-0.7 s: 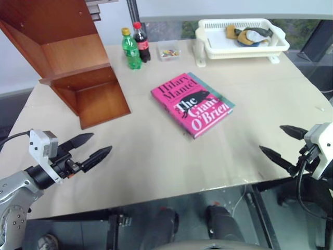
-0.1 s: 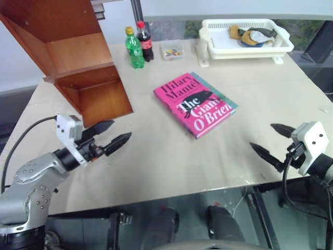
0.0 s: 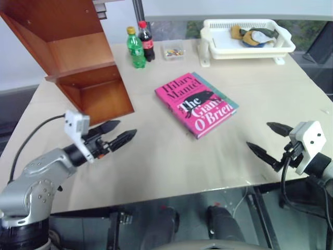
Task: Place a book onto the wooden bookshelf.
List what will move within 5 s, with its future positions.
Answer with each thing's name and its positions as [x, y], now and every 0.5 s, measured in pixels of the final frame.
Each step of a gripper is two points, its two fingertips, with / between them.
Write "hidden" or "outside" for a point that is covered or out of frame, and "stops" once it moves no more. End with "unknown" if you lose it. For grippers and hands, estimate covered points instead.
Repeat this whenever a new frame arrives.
pink hardcover book: [194, 104] [194, 104] [194, 104] [194, 104] [194, 104] [193, 103] [194, 86] [176, 45] [127, 26] [93, 46] [66, 63]
left gripper: [121, 121]/[137, 130] [159, 119]/[172, 117] [179, 117]/[187, 105] [175, 113]/[178, 100] [175, 111]/[177, 104] [174, 110]/[176, 103] [182, 93]/[187, 91] [175, 50]/[182, 48] [118, 27]/[120, 15] [90, 47]/[90, 35] [69, 64]/[66, 51]
right gripper: [266, 123]/[246, 142] [247, 120]/[227, 143] [237, 118]/[216, 142] [240, 119]/[218, 143] [240, 120]/[218, 143] [239, 119]/[217, 143] [235, 117]/[214, 141] [231, 105]/[211, 129] [228, 87]/[209, 112] [227, 78]/[208, 104] [226, 72]/[209, 100]

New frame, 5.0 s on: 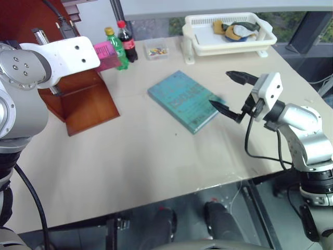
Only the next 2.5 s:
left gripper: [69, 64]/[66, 51] [69, 65]/[66, 52] [69, 66]/[66, 53] [75, 68]/[68, 52] [94, 74]/[81, 57] [135, 98]/[147, 108]
right gripper: [226, 72]/[209, 100] [219, 60]/[202, 91] [213, 48]/[195, 82] [211, 43]/[193, 77] [214, 50]/[196, 81] [224, 90]/[209, 116]

